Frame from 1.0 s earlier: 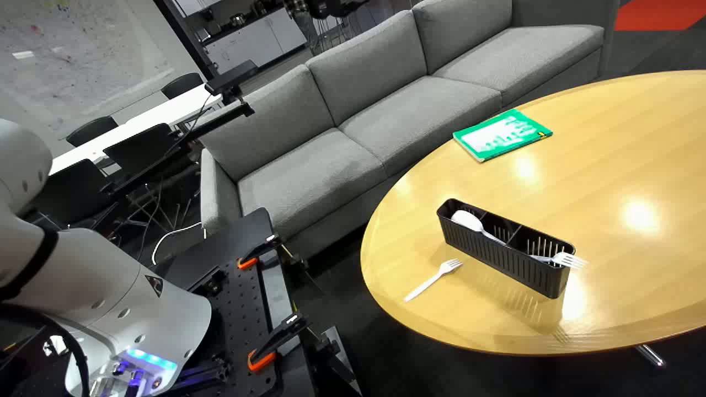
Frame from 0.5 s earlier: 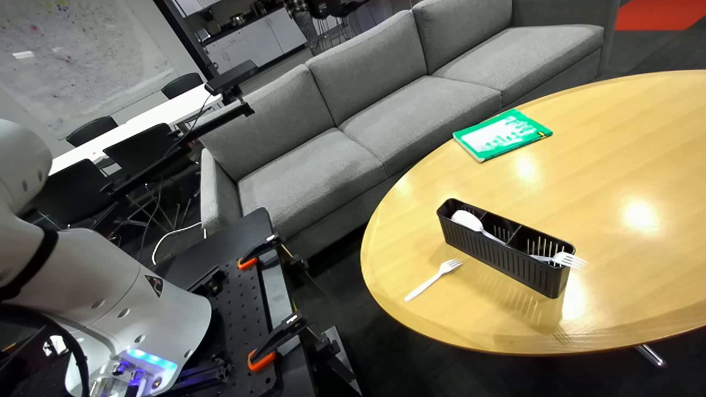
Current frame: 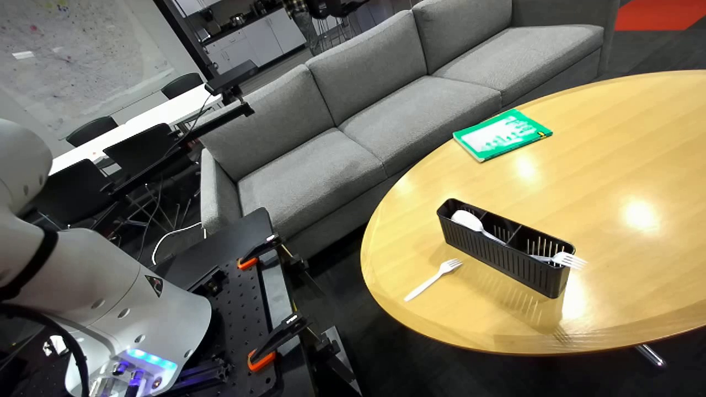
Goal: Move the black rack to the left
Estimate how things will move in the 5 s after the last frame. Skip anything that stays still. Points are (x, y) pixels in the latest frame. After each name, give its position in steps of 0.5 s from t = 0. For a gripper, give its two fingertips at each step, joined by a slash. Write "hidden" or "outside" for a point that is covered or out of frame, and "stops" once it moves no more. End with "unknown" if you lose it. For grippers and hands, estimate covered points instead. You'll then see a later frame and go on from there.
black cutlery rack: (505, 248) (505, 248) (505, 248) (505, 248) (505, 248) (505, 248) (505, 248) (505, 246) (505, 245) (495, 236) (465, 212)
gripper: outside (487, 107)/(485, 71) (471, 175)/(480, 137) (465, 188)/(476, 151) (473, 226)/(488, 190) (483, 247)/(498, 212) (490, 262)/(503, 228) (494, 266)/(505, 238) (502, 256)/(505, 248) (504, 241)/(504, 239) (476, 210)/(476, 208)

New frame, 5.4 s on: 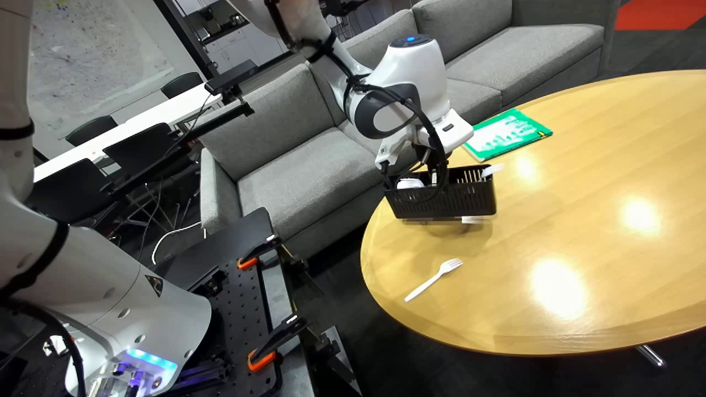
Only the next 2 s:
black cutlery rack: (441, 193) (435, 197) (429, 201) stops
gripper: (445, 195)/(445, 194) (431, 194)/(431, 192) (433, 203)/(433, 202) (434, 206)/(434, 198) (429, 198)/(427, 176)

